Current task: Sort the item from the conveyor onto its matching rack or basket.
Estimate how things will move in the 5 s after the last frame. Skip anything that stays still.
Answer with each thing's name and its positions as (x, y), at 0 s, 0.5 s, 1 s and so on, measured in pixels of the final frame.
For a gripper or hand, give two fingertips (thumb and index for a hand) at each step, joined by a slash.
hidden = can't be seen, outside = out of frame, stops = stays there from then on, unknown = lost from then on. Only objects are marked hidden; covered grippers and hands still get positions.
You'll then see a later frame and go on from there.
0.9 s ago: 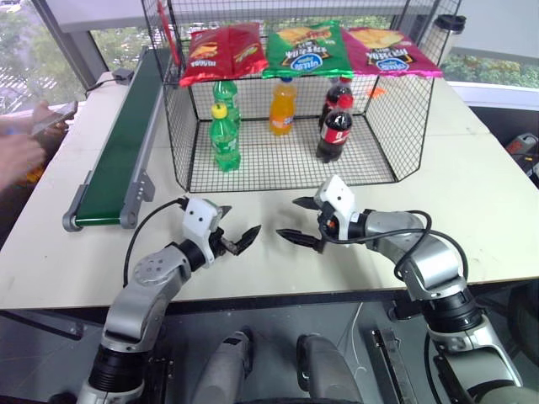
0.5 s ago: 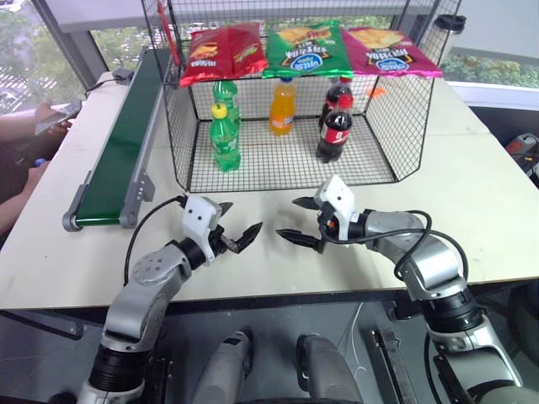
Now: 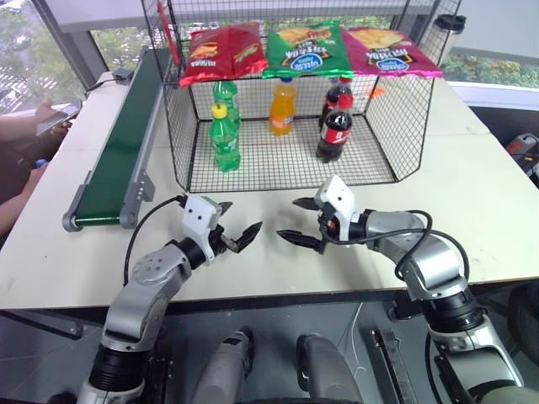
orange soda bottle with blue cap: (44, 182) (40, 174) (110, 85) (133, 58) (126, 77) (114, 100) (100, 128) (83, 155) (80, 163) (139, 148) (234, 176)
left gripper: (233, 202)/(263, 221) (232, 199)/(262, 219) (205, 187)/(238, 203) (159, 170)/(197, 176) (94, 167)/(141, 161) (67, 184)/(115, 177) (66, 185)/(110, 180) (71, 180)/(112, 176) (74, 178)/(112, 174) (132, 165)/(167, 171) (225, 187)/(248, 206)
right gripper: (292, 202)/(276, 231) (292, 202)/(276, 231) (287, 197)/(272, 229) (281, 188)/(266, 221) (275, 184)/(261, 217) (274, 185)/(260, 218) (275, 186)/(261, 221) (275, 187)/(261, 221) (275, 186)/(261, 221) (274, 182)/(260, 216) (277, 167)/(260, 199)
hand on the left: (35, 169)/(48, 165) (30, 160)/(49, 155) (105, 60)/(116, 65) (62, 34)/(77, 39) outside outside outside outside outside outside outside
hand on the right: (51, 100)/(72, 124) (51, 99)/(72, 124) outside (56, 109)/(69, 124) (52, 99)/(72, 123) (53, 102)/(71, 124) (59, 110)/(68, 127) (62, 113)/(69, 125) stops

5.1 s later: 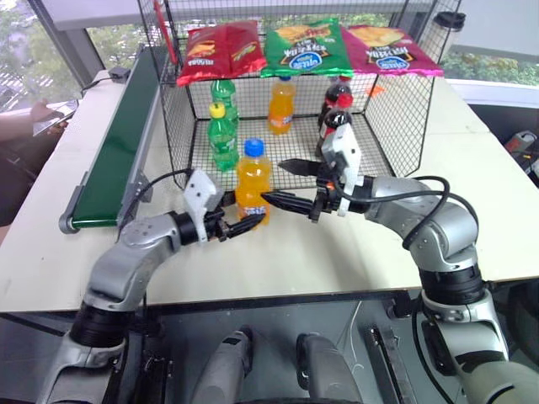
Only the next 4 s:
orange soda bottle with blue cap: (253, 184) (275, 193) (279, 189) (282, 186) (287, 148) (281, 139) stops
left gripper: (244, 194)/(265, 215) (265, 199)/(284, 223) (259, 190)/(281, 215) (253, 182)/(276, 210) (210, 179)/(241, 199) (207, 187)/(246, 199) (210, 186)/(248, 199) (219, 188)/(253, 204) (224, 194)/(255, 213)
right gripper: (278, 164)/(260, 194) (275, 160)/(256, 189) (276, 160)/(260, 184) (278, 159)/(263, 179) (291, 123)/(269, 136) (287, 120)/(265, 129) (291, 112)/(264, 123) (310, 128)/(283, 146) (312, 152)/(291, 180)

